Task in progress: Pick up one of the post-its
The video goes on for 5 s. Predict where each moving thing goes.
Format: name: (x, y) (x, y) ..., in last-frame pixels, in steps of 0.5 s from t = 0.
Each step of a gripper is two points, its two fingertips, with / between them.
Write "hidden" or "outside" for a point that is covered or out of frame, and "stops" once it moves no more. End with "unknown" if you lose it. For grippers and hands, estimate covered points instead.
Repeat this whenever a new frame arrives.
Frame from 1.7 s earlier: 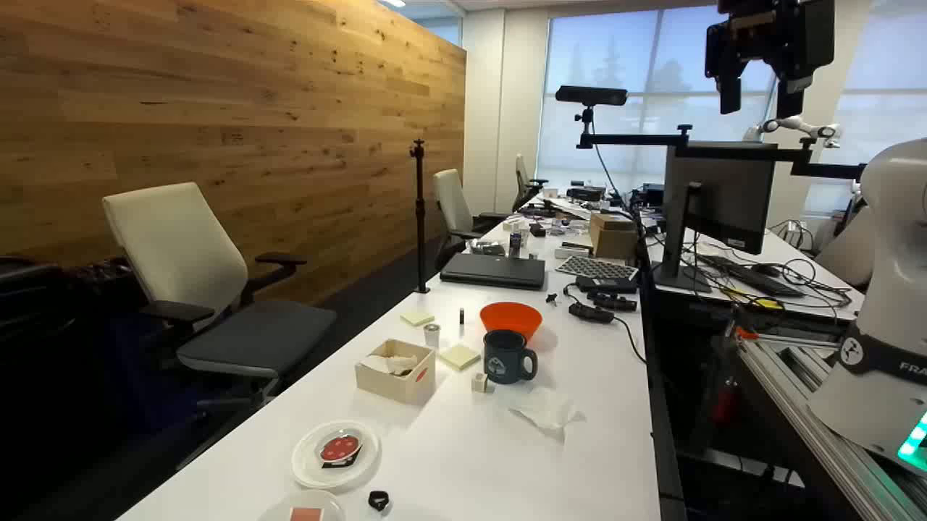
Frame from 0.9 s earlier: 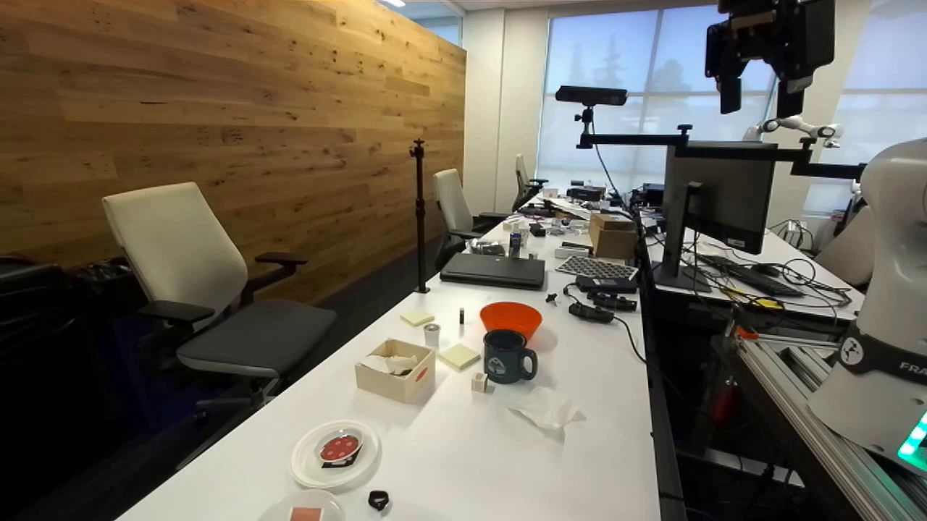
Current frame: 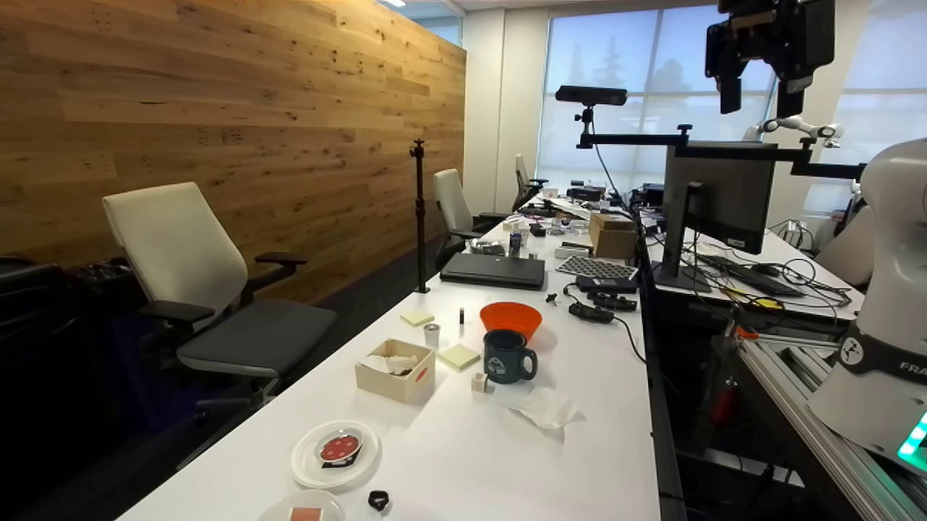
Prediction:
gripper: (727, 113)/(778, 118) (727, 113)/(778, 118) (727, 113)/(778, 118) (727, 113)/(778, 118) (727, 113)/(778, 118) (729, 118)/(779, 120) (693, 146)/(717, 133) (594, 176)/(569, 161) (581, 188)/(550, 175) (517, 260)/(472, 256) (489, 307)/(443, 313)

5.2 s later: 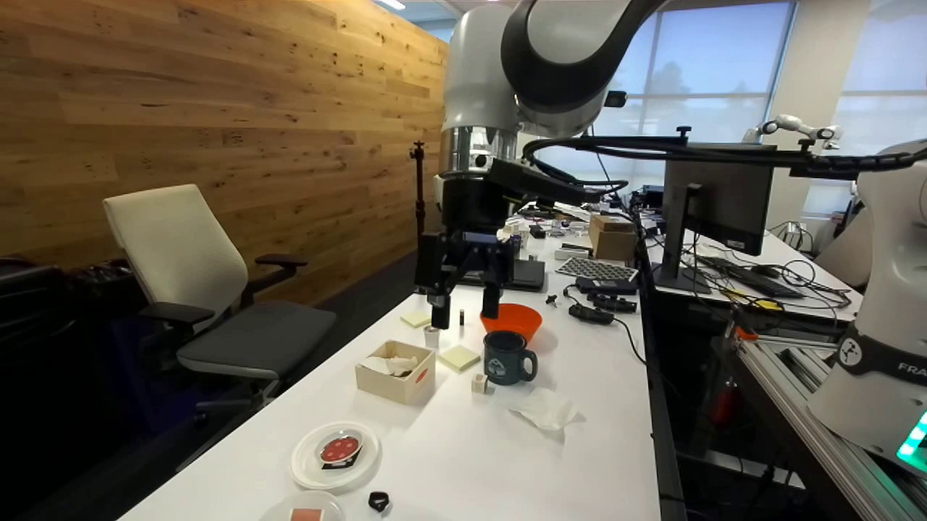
gripper: (488, 317)/(443, 327) (485, 321)/(439, 332) (517, 406)/(477, 438) (536, 456)/(500, 502) (510, 467)/(468, 511) (503, 478)/outside (493, 478)/outside (482, 484)/outside (461, 478)/(412, 518) (456, 479)/(409, 516) (481, 485)/outside

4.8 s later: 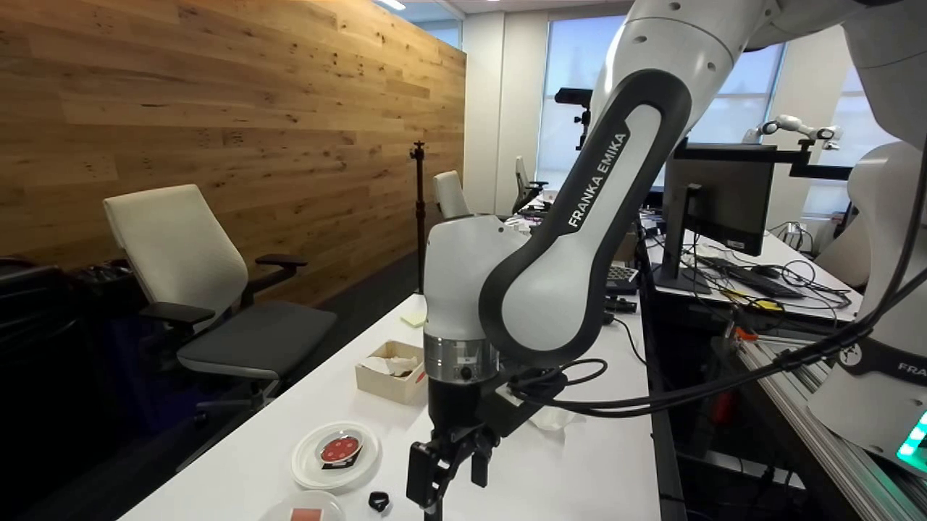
gripper: (477, 483)/outside (481, 490)/outside (476, 490)/outside (465, 488)/outside (468, 496)/outside (468, 494)/outside (468, 493)/outside (470, 490)/outside (468, 492)/outside (464, 494)/outside (465, 509)/outside

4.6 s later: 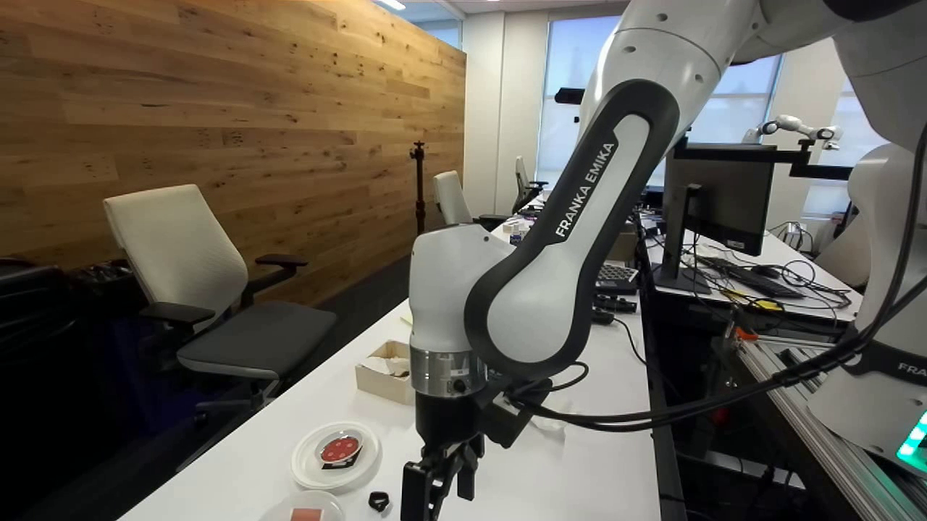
gripper: (464, 496)/outside (465, 512)/outside outside outside outside outside (459, 492)/outside (469, 506)/outside (471, 487)/(435, 513) (476, 486)/(455, 513) (466, 495)/outside

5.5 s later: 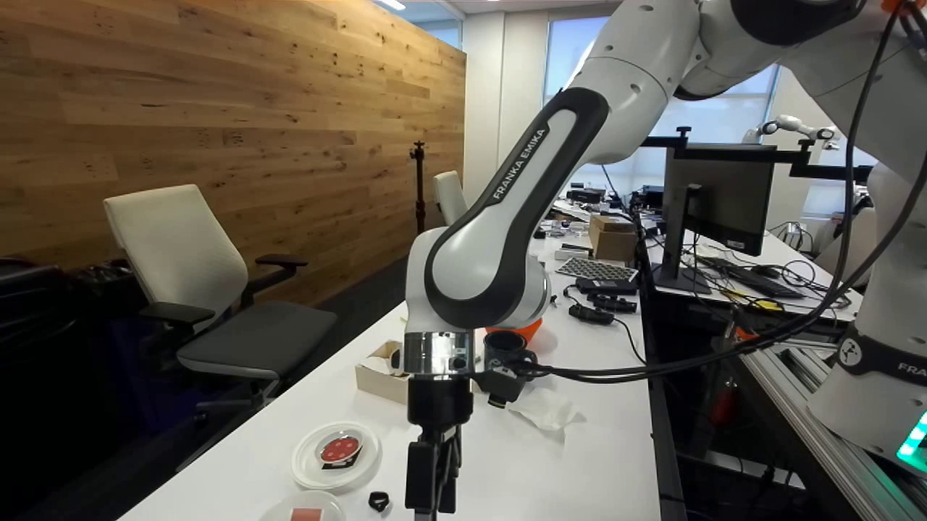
gripper: (448, 511)/outside (442, 505)/outside (443, 502)/outside (447, 507)/outside (445, 513)/outside outside outside outside outside outside outside

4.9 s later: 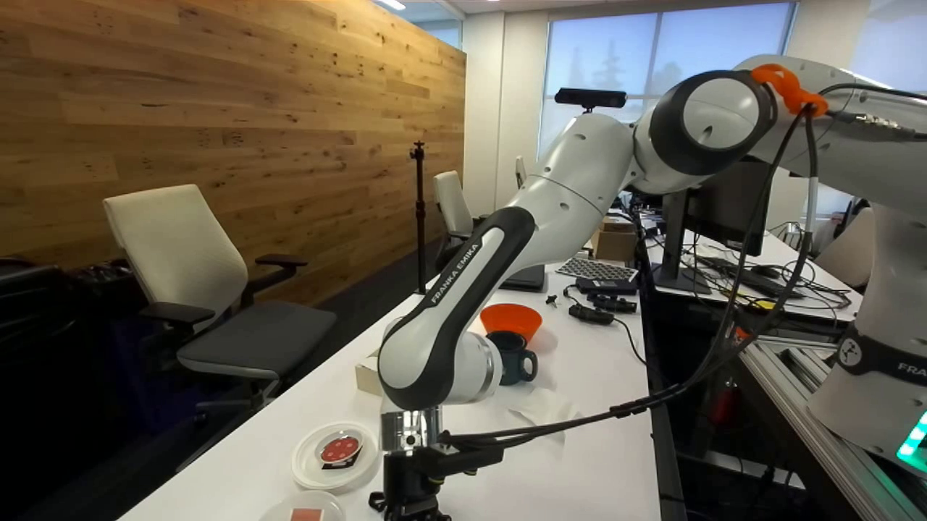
gripper: outside outside outside (438, 505)/(386, 509) (444, 468)/(392, 462) (447, 419)/(397, 406) (475, 397)/(425, 402) (506, 397)/(464, 425) (516, 402)/(494, 441) (509, 361)/(505, 399) (487, 324)/(477, 357)

